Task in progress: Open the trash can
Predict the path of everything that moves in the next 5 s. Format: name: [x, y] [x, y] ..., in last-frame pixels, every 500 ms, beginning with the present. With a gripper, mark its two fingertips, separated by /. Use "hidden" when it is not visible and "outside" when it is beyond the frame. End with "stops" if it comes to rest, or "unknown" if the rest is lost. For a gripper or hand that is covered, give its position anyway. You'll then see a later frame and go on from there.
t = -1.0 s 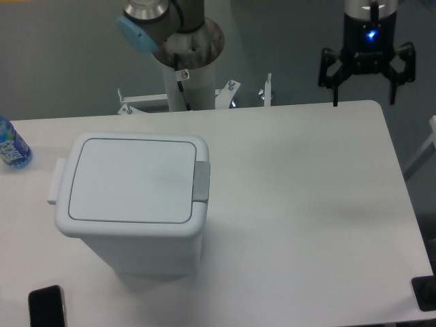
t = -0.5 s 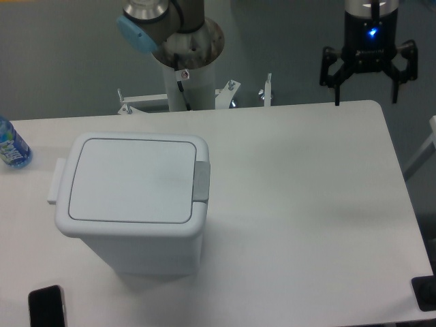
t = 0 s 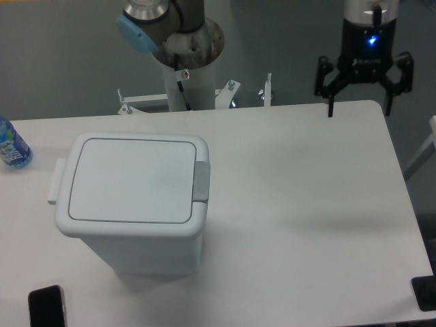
white trash can lid: [132, 181] [132, 181] [132, 181] [132, 181] [132, 181] [132, 181] [132, 181] [132, 181] [132, 181] [132, 181] [114, 171]
gripper: [386, 113]/[334, 114] [332, 152]/[283, 151] [287, 175]/[237, 172] [267, 179]/[217, 176] [256, 181]/[207, 177] [256, 183]/[207, 178] stops

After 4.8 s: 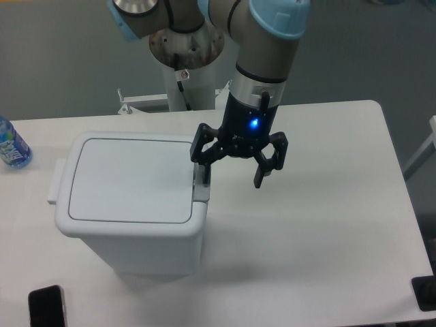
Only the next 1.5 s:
white trash can lid: [132, 181] [78, 151] [72, 151] [67, 151]
gripper: [255, 185]/[206, 180] [256, 188]/[208, 184] [285, 169]/[232, 167] [422, 112]/[366, 114]

